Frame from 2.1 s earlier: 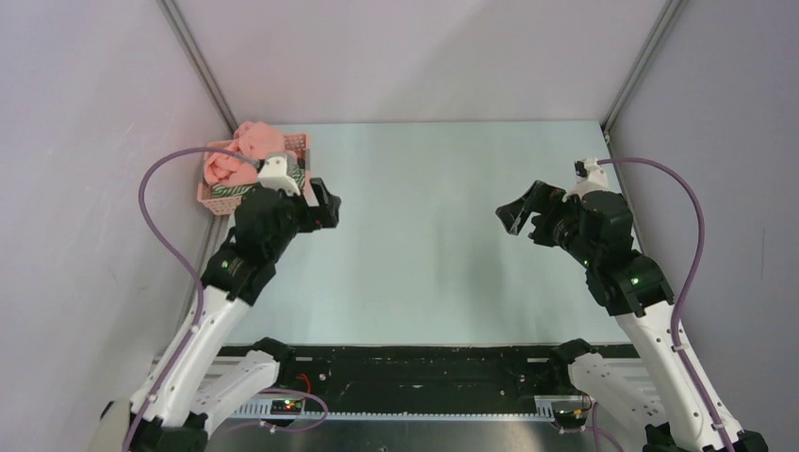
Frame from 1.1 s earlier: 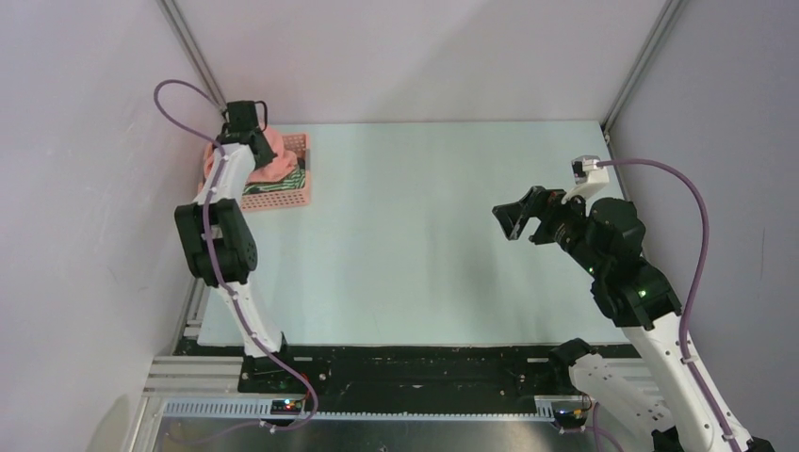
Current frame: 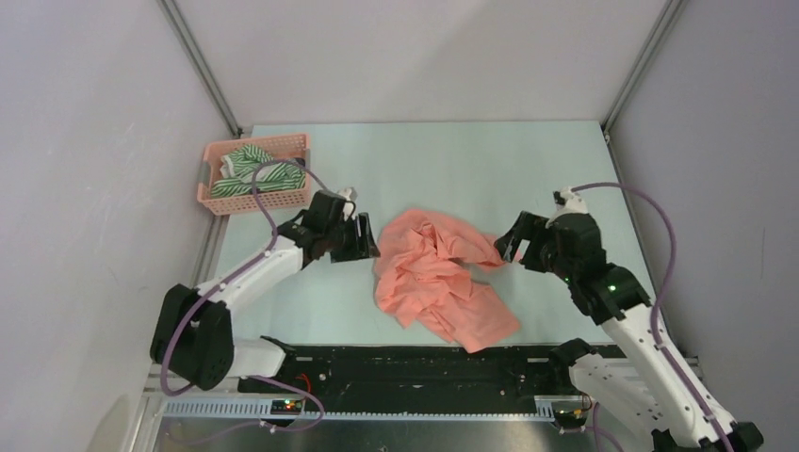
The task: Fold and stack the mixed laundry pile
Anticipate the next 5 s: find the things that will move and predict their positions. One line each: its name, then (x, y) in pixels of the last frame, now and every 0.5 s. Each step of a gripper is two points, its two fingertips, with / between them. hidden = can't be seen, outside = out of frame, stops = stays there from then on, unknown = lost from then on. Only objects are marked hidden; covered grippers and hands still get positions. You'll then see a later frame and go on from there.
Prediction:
salmon pink T-shirt: (442, 277) (442, 277) (442, 277) (442, 277) (442, 277) (442, 277) (442, 277) (444, 274) (452, 253) (470, 198) (480, 224)
robot's left gripper: (359, 255)/(379, 253) (380, 275)/(403, 277) (407, 285)/(430, 292) (425, 284)/(425, 284) (409, 253)/(413, 254) (432, 277)/(448, 284) (438, 284)/(438, 284) (422, 259)/(422, 259) (356, 194)/(356, 194) (317, 140)/(317, 140) (337, 202)/(337, 202)
robot's right gripper: (497, 243)/(526, 250) (490, 268)/(506, 280) (487, 266)/(502, 278) (494, 291)/(507, 303) (499, 320)/(512, 331) (508, 317)/(524, 330) (509, 311)/(525, 324) (510, 316)/(514, 319) (564, 211)/(564, 211) (635, 144)/(635, 144) (630, 181)/(630, 181)

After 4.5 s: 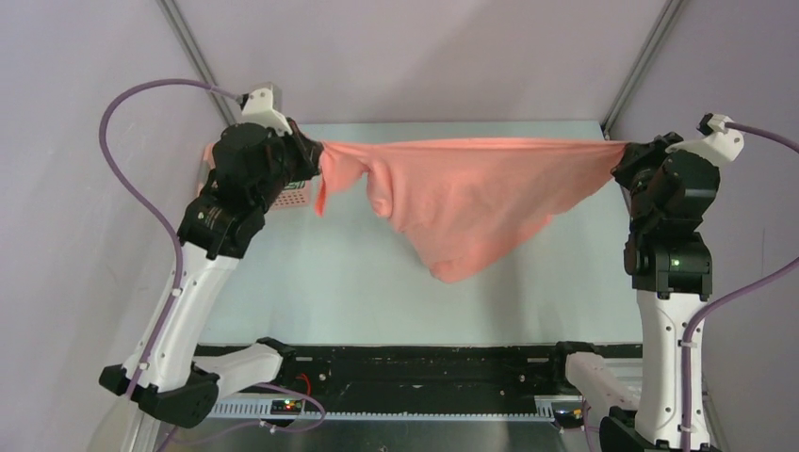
salmon pink T-shirt: (472, 194) (481, 227) (483, 254) (477, 258) (477, 258) (478, 249) (484, 202) (472, 231) (447, 213) (437, 149) (421, 153)
robot's left gripper: (318, 143)/(318, 143) (339, 204)/(339, 204) (411, 273)/(418, 276) (381, 281)/(394, 283) (373, 305)/(382, 304) (380, 302)/(380, 302) (307, 129)/(307, 129) (245, 150)/(245, 150) (294, 79)/(294, 79) (259, 2)/(259, 2) (312, 181)/(312, 181)
robot's right gripper: (635, 145)/(635, 145) (629, 183)/(629, 183) (623, 221)/(623, 221) (625, 223)/(625, 223) (623, 225)/(623, 225) (618, 219)/(618, 219) (666, 145)/(666, 145) (704, 174)/(704, 174) (606, 94)/(606, 94) (632, 1)/(632, 1) (607, 163)/(607, 163)

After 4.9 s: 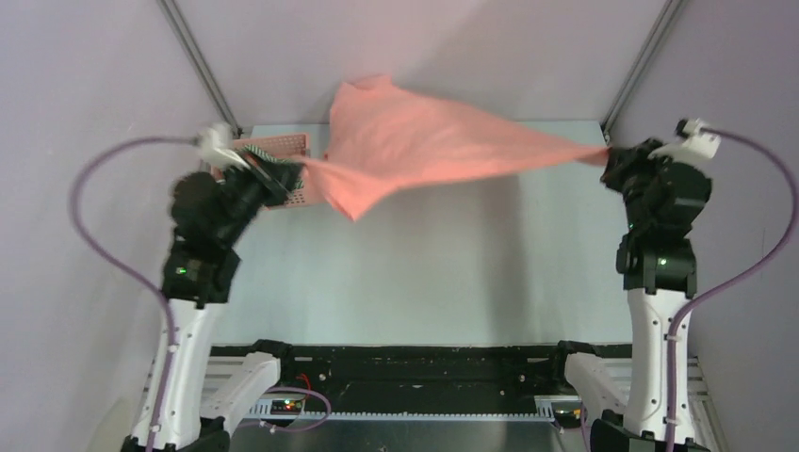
salmon pink T-shirt: (418, 145) (443, 220) (443, 219) (443, 216) (444, 214) (444, 211) (446, 208) (446, 207) (446, 207) (447, 208) (451, 212)
robot's left gripper: (303, 160)/(303, 160) (333, 268)/(333, 268) (329, 266)/(329, 266) (339, 236)/(339, 236) (349, 210)/(349, 210) (350, 197)/(350, 197) (350, 196)/(352, 195) (335, 223)/(353, 219) (340, 258)/(357, 251) (341, 246)/(341, 246) (334, 249)/(334, 249)
robot's right gripper: (615, 147)/(615, 147) (575, 273)/(575, 273) (580, 276)/(580, 276) (566, 270)/(566, 270) (569, 262)/(569, 262) (575, 252)/(575, 252) (575, 239)/(576, 239) (561, 244)/(578, 258) (557, 268)/(570, 283) (569, 273)/(569, 273) (581, 277)/(581, 277)

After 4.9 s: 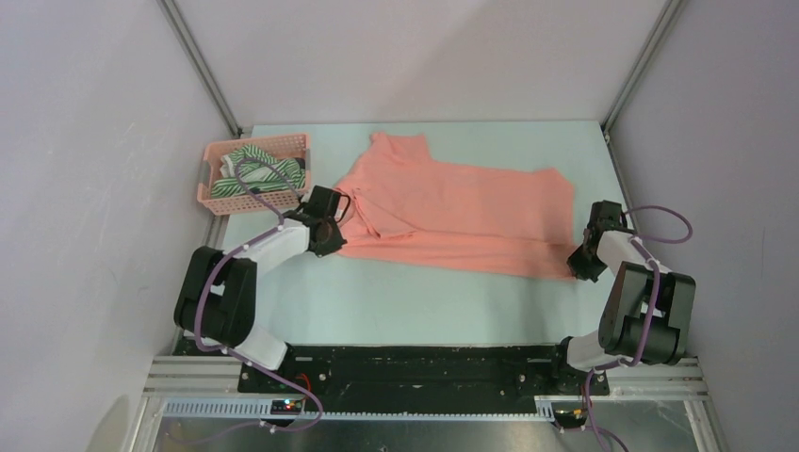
robot's left gripper: (334, 248)/(334, 248) (324, 261)/(336, 257) (295, 205)/(323, 192) (302, 252)/(329, 241) (295, 252)/(319, 238) (306, 257)/(326, 242) (317, 261)/(331, 247) (319, 263)/(331, 253) (336, 236)/(349, 229) (339, 259)/(349, 253) (331, 263)/(345, 255)
robot's right gripper: (578, 276)/(578, 276) (583, 274)/(591, 281) (479, 215)/(496, 217) (369, 197)/(386, 191) (366, 224)/(380, 217) (378, 219)/(378, 219) (402, 208)/(402, 208) (408, 201)/(413, 200) (402, 195)/(414, 193) (405, 216)/(411, 216) (441, 207)/(447, 207)

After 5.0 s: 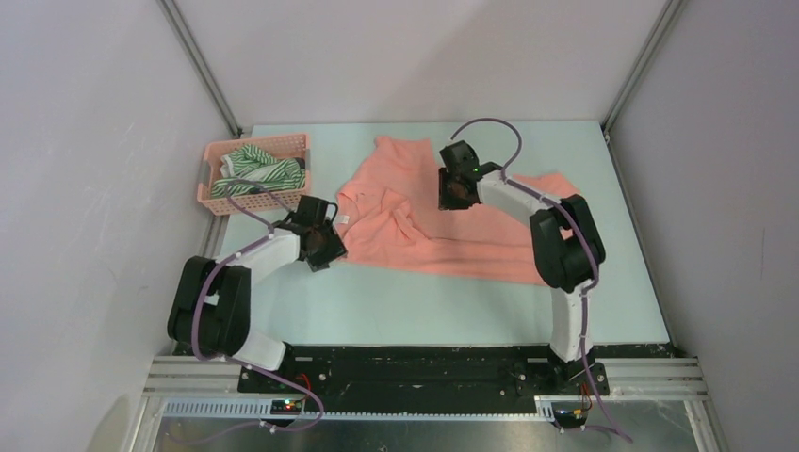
salmon pink T-shirt: (454, 217) (454, 217) (454, 217) (455, 218) (460, 221) (460, 224) (456, 228) (453, 232) (447, 239) (447, 246) (447, 246)
robot's left gripper: (329, 264)/(344, 255) (333, 260)/(334, 259) (334, 259)/(334, 259) (332, 259)/(332, 259) (327, 270)/(327, 270) (322, 271)/(337, 260) (334, 260)/(339, 256) (327, 265)/(327, 265) (313, 291)/(314, 290) (302, 233)/(324, 220) (340, 169)/(362, 163)
robot's right gripper: (443, 207)/(451, 207) (504, 225)/(522, 235) (562, 273)/(573, 287) (563, 282)/(563, 282) (575, 289)/(575, 289) (575, 292)/(575, 292) (575, 291)/(575, 291) (574, 293)/(574, 293) (572, 299)/(573, 301) (561, 246)/(577, 261) (556, 196)/(576, 205)

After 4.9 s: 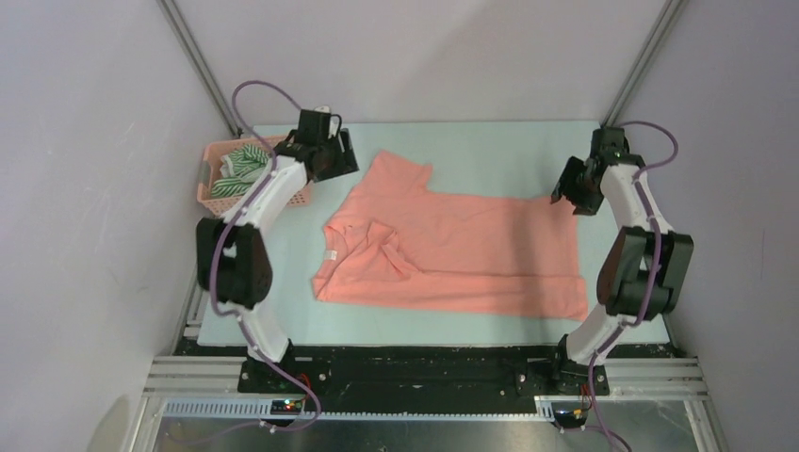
salmon pink T-shirt: (447, 246) (447, 246) (447, 246) (447, 246) (446, 246) (447, 249) (448, 258) (448, 264) stops
robot's left gripper: (333, 175)/(356, 168) (364, 150)/(383, 145) (373, 166)/(390, 159) (382, 155)/(383, 155) (378, 148)/(378, 148) (366, 160)/(366, 160) (348, 197)/(348, 197) (341, 218)/(341, 218) (339, 232)/(339, 232) (342, 248)/(342, 248) (343, 225)/(343, 225)
robot's right gripper: (554, 202)/(574, 212) (562, 186)/(582, 193) (557, 194)/(574, 201) (565, 197)/(573, 200) (571, 201)/(571, 201) (575, 208)/(575, 208) (575, 227)/(575, 227) (577, 238)/(577, 238) (579, 244)/(579, 244) (574, 243)/(584, 251) (563, 243)/(572, 250)

